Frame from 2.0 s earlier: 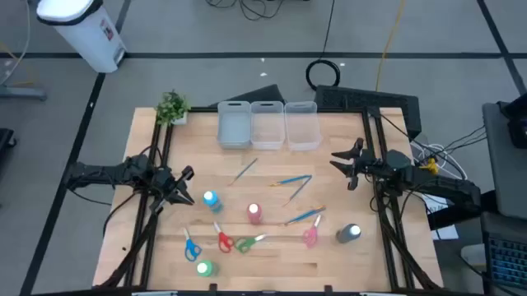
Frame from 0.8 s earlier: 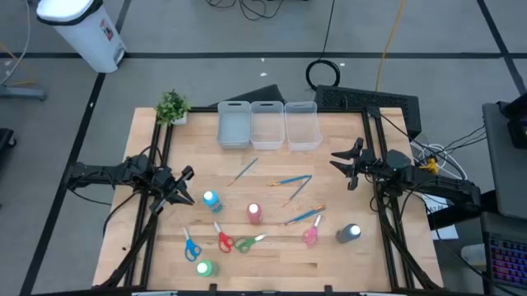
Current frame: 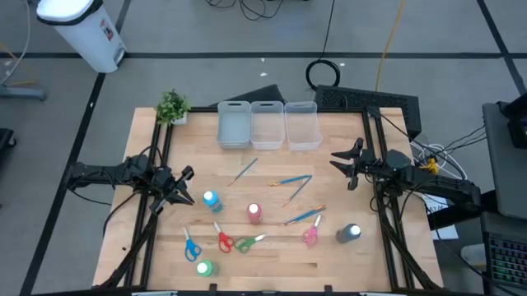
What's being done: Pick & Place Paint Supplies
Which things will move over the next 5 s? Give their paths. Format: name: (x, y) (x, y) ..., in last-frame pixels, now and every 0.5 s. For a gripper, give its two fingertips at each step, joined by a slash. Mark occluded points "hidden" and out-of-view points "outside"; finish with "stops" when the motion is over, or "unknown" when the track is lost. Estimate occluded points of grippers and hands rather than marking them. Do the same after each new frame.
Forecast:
robot's left gripper: (194, 203)/(193, 205) (194, 203)/(193, 205) (194, 203)/(193, 205) (194, 203)/(193, 205) (194, 203)/(193, 205) (193, 196)/(192, 198) (190, 194)/(189, 195) (196, 167)/(196, 169) (197, 154)/(197, 156) (205, 163)/(205, 164) (202, 166)/(201, 169)

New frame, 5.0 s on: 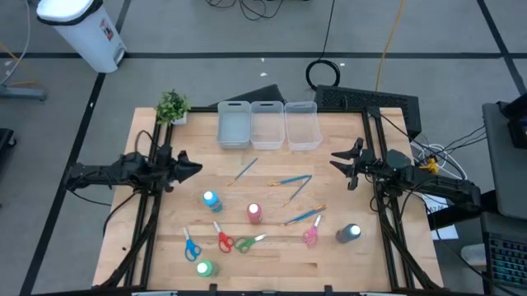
blue paint bottle: (212, 201) (212, 201) (212, 201) (212, 201) (212, 201) (212, 201) (212, 201) (212, 201) (213, 201) (217, 193) (226, 175)
robot's left gripper: (202, 166)/(201, 169) (212, 175)/(208, 187) (214, 182)/(215, 193) (209, 186)/(212, 196) (208, 191)/(210, 202) (210, 190)/(210, 202) (212, 189)/(210, 202) (212, 189)/(211, 201) (211, 193)/(210, 200) (214, 184)/(215, 191) (219, 164)/(222, 170)

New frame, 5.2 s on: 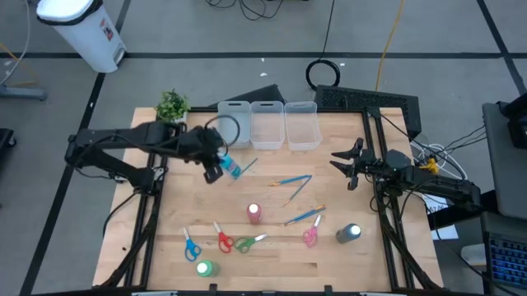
blue paint bottle: (230, 166) (226, 131) (224, 117) (223, 107) stops
robot's left gripper: (221, 152)/(224, 158) (214, 120)/(218, 124) (211, 98)/(215, 102) (214, 95)/(219, 98) (218, 99)/(222, 102) (219, 99)/(225, 103) (219, 98)/(226, 104) (214, 90)/(226, 99) (220, 91)/(230, 101) (237, 115)/(243, 129) (245, 145)/(247, 162)

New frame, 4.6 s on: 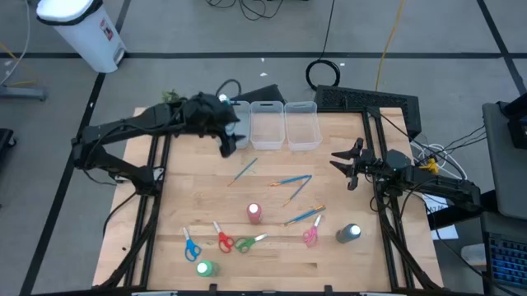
robot's left gripper: (239, 121)/(245, 137) (246, 149)/(247, 167) (245, 168)/(244, 187) (244, 184)/(241, 202) (238, 189)/(234, 206) (238, 194)/(232, 211) (246, 191)/(242, 208) (254, 196)/(251, 213) (258, 200)/(254, 217) (257, 202)/(252, 219) (256, 198)/(254, 214)

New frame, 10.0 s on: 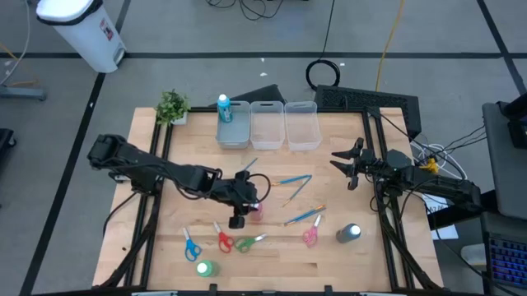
pink paint bottle: (255, 210) (250, 203) (245, 197) (239, 191) (234, 185) (233, 179) (232, 168) (230, 159) (228, 150) (227, 141) (224, 135)
robot's left gripper: (258, 201)/(257, 208) (251, 192)/(251, 199) (243, 186)/(243, 193) (232, 176)/(232, 183) (231, 172)/(232, 179) (232, 166)/(233, 174) (232, 153)/(234, 160) (229, 146)/(231, 153) (228, 135)/(231, 142) (225, 127)/(229, 132) (222, 120)/(226, 125)

